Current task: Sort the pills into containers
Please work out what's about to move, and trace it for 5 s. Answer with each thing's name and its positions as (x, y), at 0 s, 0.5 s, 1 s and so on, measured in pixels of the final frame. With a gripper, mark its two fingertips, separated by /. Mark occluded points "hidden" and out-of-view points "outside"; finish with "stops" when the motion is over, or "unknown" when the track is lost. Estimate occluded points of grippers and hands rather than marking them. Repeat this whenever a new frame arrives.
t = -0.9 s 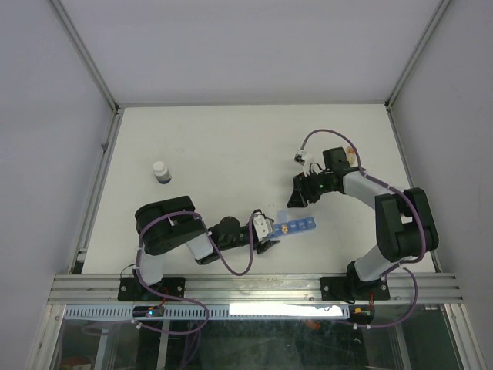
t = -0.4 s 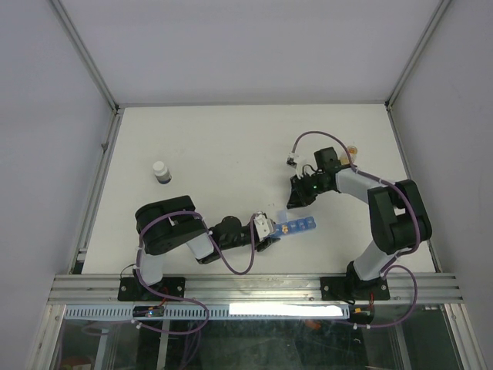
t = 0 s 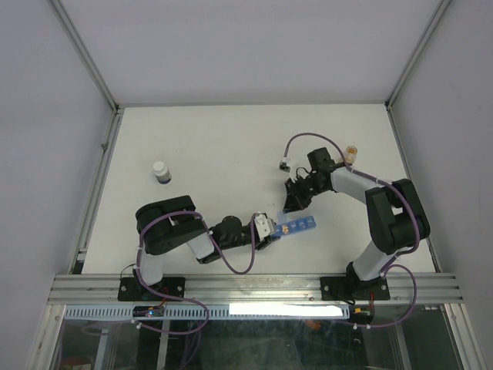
robot's left gripper: (277, 226)/(280, 237) (277, 226)/(281, 236) (277, 226)/(281, 236) (279, 225)/(282, 236) (278, 222)/(284, 241) (278, 213)/(287, 238) (272, 227)/(274, 231) (275, 229)/(275, 229) (273, 228)/(274, 229) (272, 228)/(274, 230) (250, 204)/(266, 220)
robot's right gripper: (283, 211)/(283, 211) (284, 219)/(284, 219) (286, 229)/(286, 229) (287, 227)/(287, 227) (288, 224)/(288, 222) (294, 234)/(293, 217) (297, 237)/(293, 215) (296, 233)/(293, 222) (296, 233)/(293, 222) (296, 236)/(293, 219) (300, 211)/(307, 184)

